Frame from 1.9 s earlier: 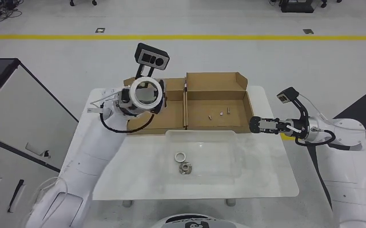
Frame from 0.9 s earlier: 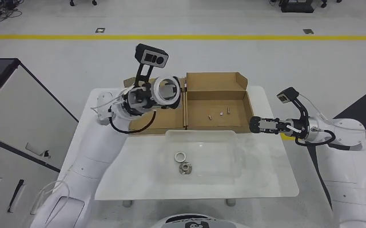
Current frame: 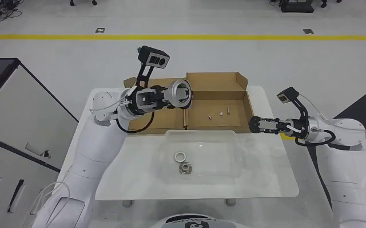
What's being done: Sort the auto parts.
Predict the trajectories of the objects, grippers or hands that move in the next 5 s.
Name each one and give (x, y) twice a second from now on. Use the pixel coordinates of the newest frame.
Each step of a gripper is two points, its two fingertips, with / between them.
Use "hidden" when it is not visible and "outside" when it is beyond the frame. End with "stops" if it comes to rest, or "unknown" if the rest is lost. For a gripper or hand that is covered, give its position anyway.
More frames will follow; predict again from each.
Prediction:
silver metal ring: (180, 93) (160, 90) (169, 85) (186, 83) (182, 82) (171, 84) (168, 88) hidden (167, 108) (164, 111) (164, 113)
robot's left gripper: (192, 94)/(191, 94) (168, 90)/(168, 90) (175, 91)/(175, 91) (198, 86)/(198, 86) (178, 82)/(178, 82) (169, 82)/(169, 82) (162, 93)/(162, 93) (160, 102)/(161, 102) (164, 109)/(164, 109) (156, 110)/(171, 112) (153, 95)/(180, 98)

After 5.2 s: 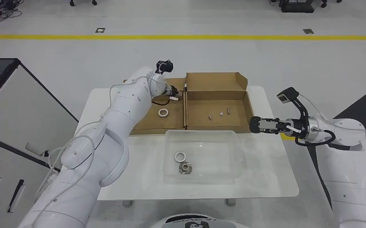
robot's left gripper: (156, 89)/(182, 95) (165, 96)/(187, 111) (163, 112)/(182, 134) (165, 114)/(182, 138) (176, 127)/(187, 159) (177, 134)/(182, 164) (177, 142)/(180, 160) (178, 144)/(180, 159) (179, 146)/(180, 160) (178, 147)/(180, 160) (180, 154)/(180, 154)

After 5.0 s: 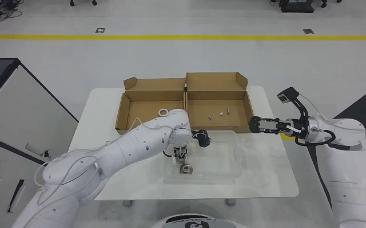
silver metal ring: (181, 158) (190, 153) (193, 154) (198, 141) (195, 115) (181, 109) (108, 119) (87, 93) (94, 83) (117, 78) (83, 71)
robot's left gripper: (180, 154)/(180, 154) (189, 148)/(189, 149) (193, 149)/(193, 149) (205, 137)/(205, 137) (199, 112)/(199, 112) (192, 107)/(192, 107) (133, 118)/(132, 118) (106, 85)/(105, 85) (93, 77)/(92, 76) (133, 74)/(132, 74) (98, 71)/(97, 71)

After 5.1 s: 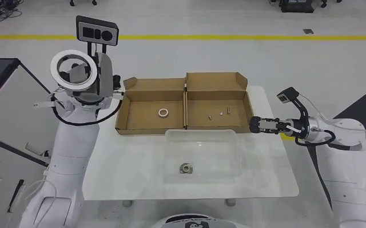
silver metal ring: (74, 70) (133, 80) (94, 75) (101, 74) (158, 60) (173, 69) (167, 78) (160, 90) (160, 96) (160, 102) (156, 106)
robot's left gripper: (98, 72)/(97, 71) (150, 79)/(150, 79) (117, 76)/(116, 76) (123, 75)/(122, 75) (174, 60)/(173, 60) (171, 71)/(171, 71) (166, 76)/(167, 76) (155, 93)/(155, 93) (156, 103)/(156, 103) (155, 104)/(155, 104) (152, 108)/(153, 108)

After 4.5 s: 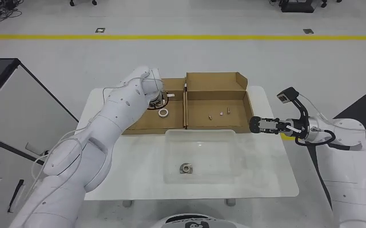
silver metal ring: (160, 102) (156, 106) (154, 110) (155, 117) (156, 120) (156, 120) (156, 120) (156, 120) hidden hidden hidden
robot's left gripper: (155, 104)/(155, 104) (152, 108)/(153, 108) (150, 115)/(150, 115) (149, 119)/(150, 119) (137, 118)/(163, 109) (141, 103)/(168, 96) (146, 102)/(172, 101) (146, 102)/(172, 101) (162, 106)/(182, 122) (170, 125)/(184, 154) (171, 135)/(180, 165)

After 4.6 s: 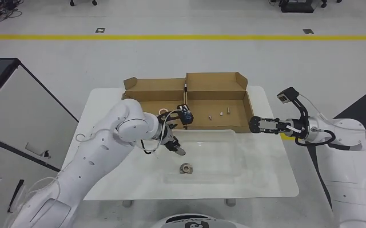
metal flange nut: (186, 169) (186, 168) (187, 167) (188, 166) (188, 166) (188, 166) (188, 166) (188, 166) (187, 167) (188, 163) (189, 161)
robot's left gripper: (171, 126)/(184, 156) (170, 134)/(180, 164) (183, 146)/(190, 181) (188, 141)/(194, 174) (183, 133)/(191, 166) (179, 137)/(188, 167) (181, 144)/(189, 175) (180, 145)/(188, 175) (181, 149)/(187, 172) (183, 150)/(187, 165) (185, 148)/(189, 167)

